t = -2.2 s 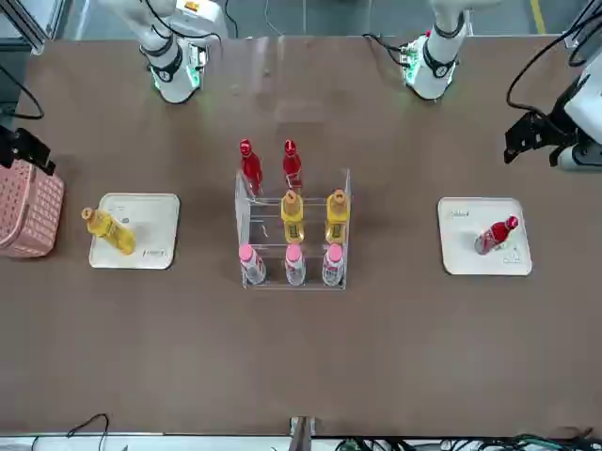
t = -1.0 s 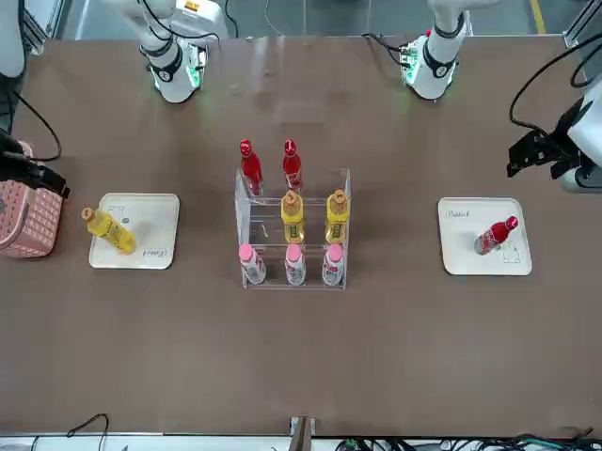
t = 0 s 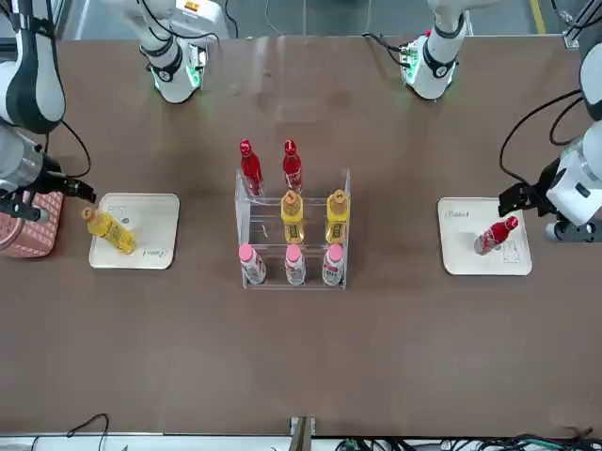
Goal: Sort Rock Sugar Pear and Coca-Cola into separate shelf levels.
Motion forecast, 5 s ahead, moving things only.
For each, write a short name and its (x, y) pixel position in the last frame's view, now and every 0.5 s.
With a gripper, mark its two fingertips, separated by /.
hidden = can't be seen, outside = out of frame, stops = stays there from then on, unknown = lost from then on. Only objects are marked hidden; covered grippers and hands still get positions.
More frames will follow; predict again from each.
yellow pear drink bottle: (110, 232) (110, 232) (110, 232) (110, 232) (110, 232) (110, 232) (110, 232) (112, 230) (107, 218) (154, 210) (198, 191)
red Coca-Cola bottle: (495, 236) (495, 236) (495, 236) (495, 236) (495, 236) (495, 236) (495, 236) (495, 236) (493, 236) (459, 210) (407, 188)
left gripper: (94, 201)/(62, 192) (98, 210)/(69, 202) (100, 214)/(74, 206) (101, 217)/(78, 209) (100, 218)/(81, 211) (99, 218)/(83, 212) (98, 218)/(85, 212) (98, 216)/(85, 210) (92, 197)/(77, 194) (141, 183)/(124, 180) (192, 163)/(176, 162)
right gripper: (501, 214)/(541, 215) (497, 221)/(531, 221) (490, 227)/(523, 226) (489, 230)/(519, 227) (494, 229)/(518, 226) (497, 227)/(517, 225) (499, 227)/(516, 225) (502, 225)/(516, 225) (500, 224)/(515, 225) (467, 191)/(483, 193) (411, 166)/(427, 167)

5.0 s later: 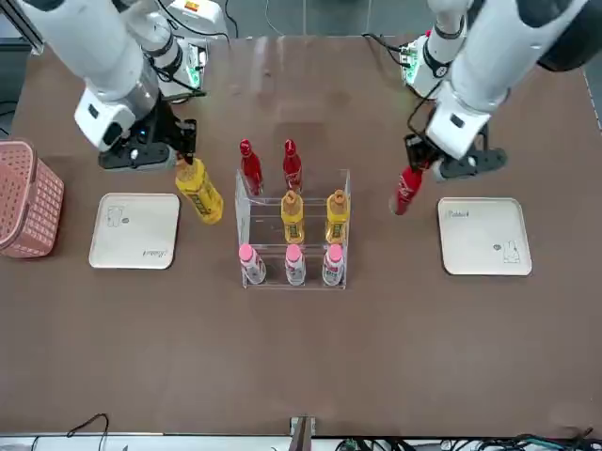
yellow pear drink bottle: (198, 191) (220, 196) (231, 200) (240, 203) (246, 207) (249, 213) (251, 219) (253, 219) stops
red Coca-Cola bottle: (407, 188) (361, 162) (344, 163) (335, 170) (329, 174) stops
left gripper: (192, 163)/(176, 162) (215, 168)/(199, 166) (226, 174)/(211, 173) (234, 181)/(220, 181) (240, 188)/(226, 189) (243, 196)/(229, 197) (247, 203)/(232, 206) (240, 212)/(222, 210) (230, 221)/(208, 214) (191, 236)/(162, 231) (114, 249)/(76, 251)
right gripper: (411, 166)/(427, 167) (360, 138)/(375, 141) (341, 139)/(356, 143) (329, 148)/(344, 151) (322, 153)/(337, 156) stops

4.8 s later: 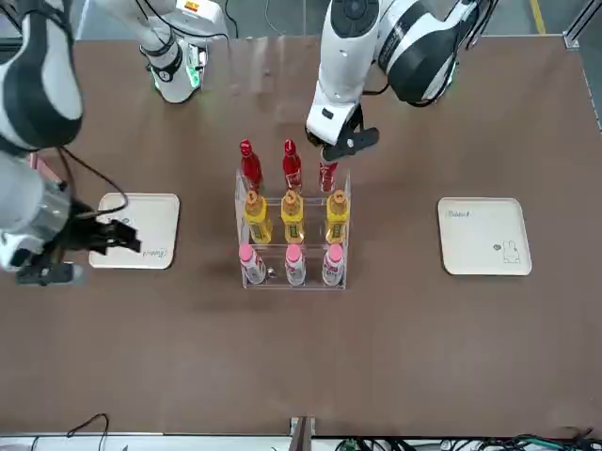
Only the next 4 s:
left gripper: (139, 251)/(103, 253) (76, 247)/(35, 249) (71, 191)/(28, 179) (74, 200)/(30, 188) (75, 202)/(32, 191) stops
right gripper: (320, 149)/(336, 154) (321, 153)/(337, 158) (321, 154)/(338, 158) (326, 156)/(352, 160) (371, 164)/(407, 166) (440, 182)/(479, 178) (495, 173)/(536, 169) (530, 160)/(573, 159) (532, 146)/(578, 148)

